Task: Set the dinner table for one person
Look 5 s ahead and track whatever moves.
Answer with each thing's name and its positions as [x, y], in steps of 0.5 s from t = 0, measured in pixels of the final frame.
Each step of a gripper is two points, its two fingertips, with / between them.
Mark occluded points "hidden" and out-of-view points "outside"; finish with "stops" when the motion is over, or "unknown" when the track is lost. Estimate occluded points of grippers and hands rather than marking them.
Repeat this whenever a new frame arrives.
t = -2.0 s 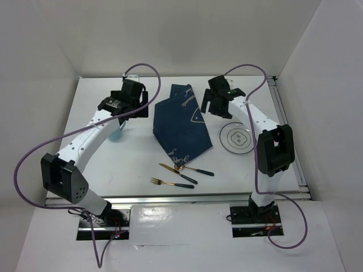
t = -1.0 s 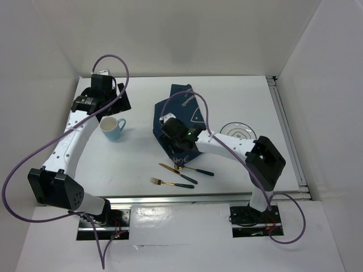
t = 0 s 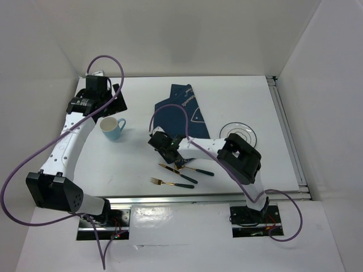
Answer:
navy blue cloth placemat: [181, 126] [181, 121] [181, 118] [183, 116] [185, 116] [186, 115] [188, 113] [183, 106] [177, 123] [179, 125] [176, 127]
robot's left gripper: [104, 113]/[123, 107] [105, 113]/[123, 107] [109, 116]/[127, 110] [136, 134]/[144, 132] [151, 142]/[163, 138] [159, 135]/[169, 132] [163, 129]/[163, 129] [131, 93]/[131, 93] [124, 125]/[136, 120] [147, 124]/[147, 124] [146, 143]/[146, 143]
robot's right gripper: [171, 158]/[173, 157] [170, 149]/[170, 149] [178, 127]/[178, 127] [190, 118]/[190, 118] [202, 114]/[202, 114] [206, 112]/[206, 112] [211, 111]/[211, 111] [220, 106]/[220, 106] [215, 124]/[222, 128] [200, 128]/[200, 128] [203, 138]/[203, 138]

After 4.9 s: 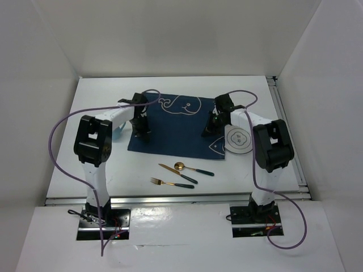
navy blue cloth placemat: [178, 126] [172, 130] stops
white patterned plate: [238, 138] [238, 138] [238, 138] [238, 138] [238, 138] [238, 138] [238, 138] [239, 136] [232, 124] [192, 119] [174, 128]
robot's left gripper: [147, 141]/[147, 141] [141, 147]/[141, 147] [139, 148]/[139, 148] [142, 151]/[142, 151] [138, 127]/[142, 126] [130, 120]/[143, 119] [132, 129]/[144, 128] [133, 133]/[145, 131] [133, 132]/[146, 131] [132, 132]/[144, 131] [129, 133]/[142, 132]
robot's right gripper: [203, 136]/[203, 136] [199, 141]/[199, 141] [198, 143]/[198, 143] [203, 142]/[203, 142] [205, 121]/[211, 123] [239, 149]/[246, 161] [236, 150]/[239, 159] [242, 151]/[242, 151] [247, 140]/[247, 140] [209, 126]/[209, 126] [187, 131]/[187, 131]

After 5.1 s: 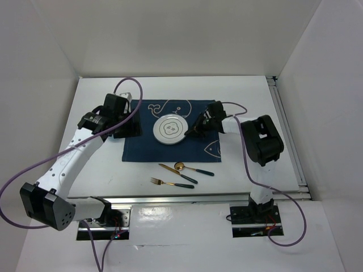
gold fork with green handle: [172, 184] [172, 184] [172, 184] [172, 184] [172, 182] [153, 151] [140, 132] stops
robot's left gripper: [128, 134]/[142, 133] [127, 135]/[140, 133] [125, 132]/[139, 131] [124, 130]/[138, 128] [118, 113]/[133, 110] [110, 106]/[126, 101] [99, 107]/[114, 101] [102, 115]/[118, 109] [102, 115]/[119, 110] [103, 117]/[119, 112] [98, 116]/[114, 111]
robot's right gripper: [185, 134]/[186, 135] [187, 124]/[197, 128] [175, 181]/[183, 175] [176, 186]/[181, 180] [176, 185]/[177, 184] [156, 162]/[157, 161] [139, 134]/[141, 134] [137, 133]/[143, 134] [140, 134]/[147, 135] [130, 126]/[138, 125] [138, 135]/[144, 133]

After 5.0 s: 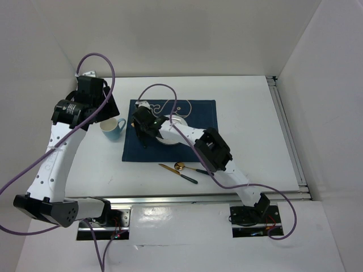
light blue mug: [112, 129] [112, 129] [112, 129] [112, 129] [112, 129] [112, 129] [109, 130] [128, 123] [170, 134] [194, 140] [200, 140]
robot's left gripper: [98, 116]/[114, 111] [97, 116]/[113, 111] [98, 117]/[115, 112] [96, 122]/[116, 117] [104, 124]/[118, 122] [110, 129]/[122, 128] [116, 127]/[116, 127] [127, 119]/[127, 119] [179, 132]/[179, 132] [203, 139]/[203, 139] [201, 135]/[210, 138]
robot's right gripper: [138, 135]/[145, 133] [139, 137]/[140, 137] [143, 136]/[144, 136] [142, 137]/[149, 137] [163, 129]/[171, 130] [177, 134]/[186, 136] [179, 136]/[189, 137] [187, 136]/[196, 139] [223, 141]/[231, 147] [239, 153]/[246, 160] [225, 150]/[236, 157]

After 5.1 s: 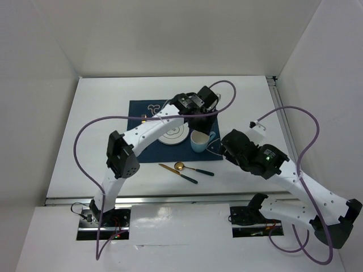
light blue mug: [200, 141] [200, 141] [200, 140] [198, 127] [199, 103] [206, 99] [206, 101] stops
robot's left gripper: [199, 130]/[208, 133] [136, 100]/[147, 98] [134, 110]/[145, 109] [134, 112]/[145, 111] [133, 113]/[145, 112] [132, 114]/[143, 113] [132, 114]/[143, 113] [132, 114]/[143, 114] [136, 116]/[148, 115] [137, 119]/[148, 118] [134, 128]/[145, 127]
robot's right gripper: [222, 147]/[233, 155] [209, 135]/[221, 142] [203, 134]/[212, 139] [209, 136]/[209, 136] [204, 105]/[204, 105] [214, 101]/[215, 101] [212, 104]/[213, 105] [198, 93]/[207, 100] [191, 94]/[205, 102] [204, 151]/[216, 153] [195, 175]/[205, 170]

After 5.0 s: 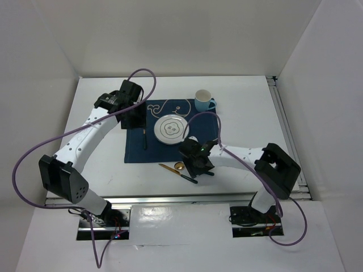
gold spoon with green handle: [194, 169] [191, 172] [189, 164] [203, 142] [200, 136] [197, 137] stops
robot's left gripper: [134, 128]/[145, 127] [133, 128]/[145, 127] [133, 128]/[145, 127] [152, 153]/[162, 151] [170, 173]/[184, 168] [178, 179]/[189, 173] [184, 179]/[191, 176] [184, 179]/[184, 179] [184, 177]/[187, 175] [124, 139]/[137, 129] [108, 137]/[120, 126]
robot's right gripper: [195, 175]/[205, 170] [191, 173]/[193, 172] [191, 166]/[192, 164] [205, 143]/[208, 142] [199, 136]/[206, 136] [202, 134]/[212, 135] [220, 132]/[230, 134] [226, 132]/[236, 135] [219, 135]/[228, 137] [183, 176]/[193, 170] [186, 178]/[187, 178]

